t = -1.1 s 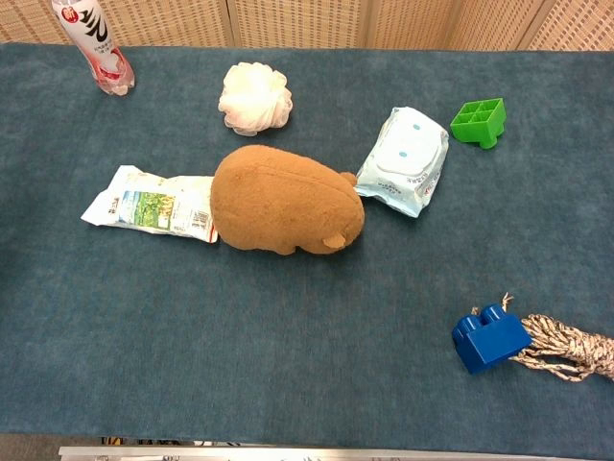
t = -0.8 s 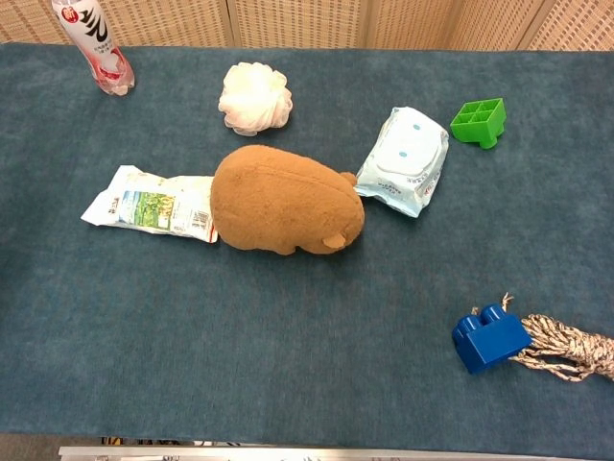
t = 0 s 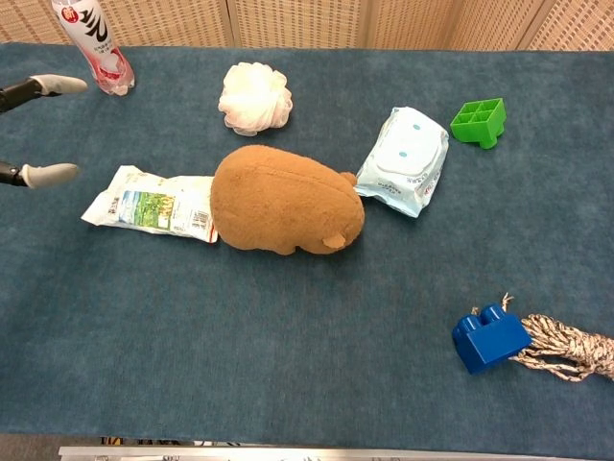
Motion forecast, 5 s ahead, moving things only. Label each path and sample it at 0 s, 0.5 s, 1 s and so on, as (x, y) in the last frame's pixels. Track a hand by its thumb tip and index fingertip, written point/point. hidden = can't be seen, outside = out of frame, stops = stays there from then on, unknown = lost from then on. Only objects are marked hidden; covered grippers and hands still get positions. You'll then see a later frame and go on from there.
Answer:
five-fingered robot hand: (77, 170)/(85, 85) (154, 164)/(173, 106) (211, 164)/(227, 109) (243, 167)/(258, 124) (253, 177)/(266, 131) (241, 166)/(253, 119) (272, 177)/(279, 128) (264, 175)/(269, 128) (269, 169)/(274, 118) (282, 181)/(285, 130) (268, 173)/(270, 124)

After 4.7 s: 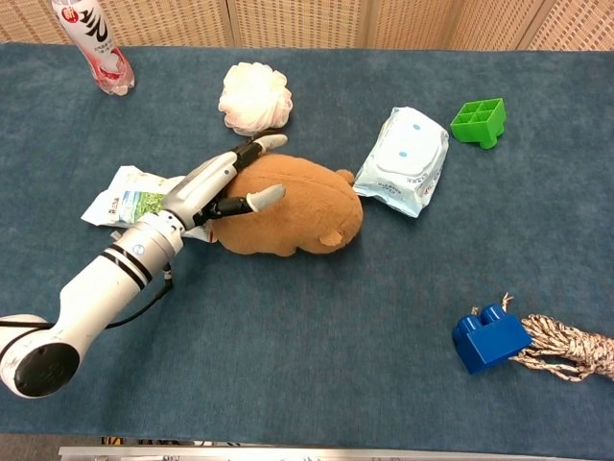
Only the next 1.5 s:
five-fingered robot hand: (284, 189)/(286, 139) (258, 162)/(260, 114) (194, 131)/(193, 73) (78, 154)/(50, 38)

